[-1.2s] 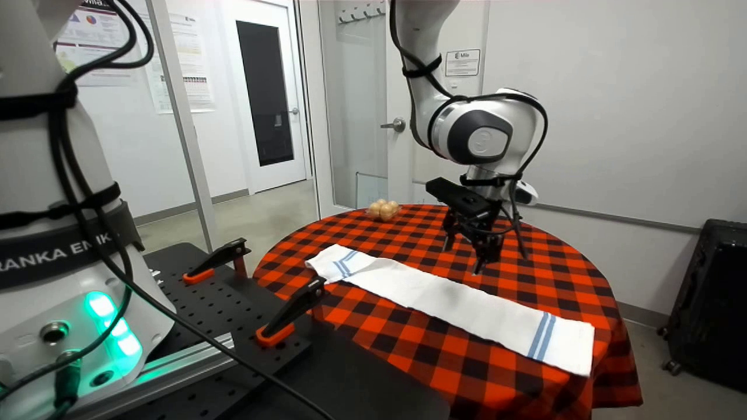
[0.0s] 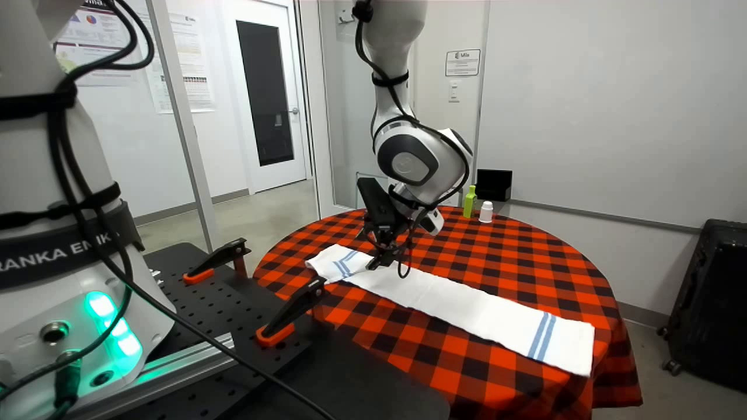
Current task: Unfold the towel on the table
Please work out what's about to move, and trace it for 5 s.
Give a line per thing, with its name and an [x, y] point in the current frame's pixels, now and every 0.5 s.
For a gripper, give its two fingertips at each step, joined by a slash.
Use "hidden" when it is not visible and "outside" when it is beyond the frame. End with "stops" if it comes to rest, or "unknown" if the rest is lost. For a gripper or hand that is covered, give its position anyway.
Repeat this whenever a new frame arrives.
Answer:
gripper: [369, 269]/[359, 242] [349, 283]/[341, 256] [343, 288]/[335, 261] [339, 283]/[331, 257] [332, 274]/[324, 248] [337, 263]/[328, 238] [339, 248]/[328, 225] [339, 234]/[326, 212] [345, 228]/[329, 208] [365, 240]/[341, 222] [390, 226]/[362, 214]

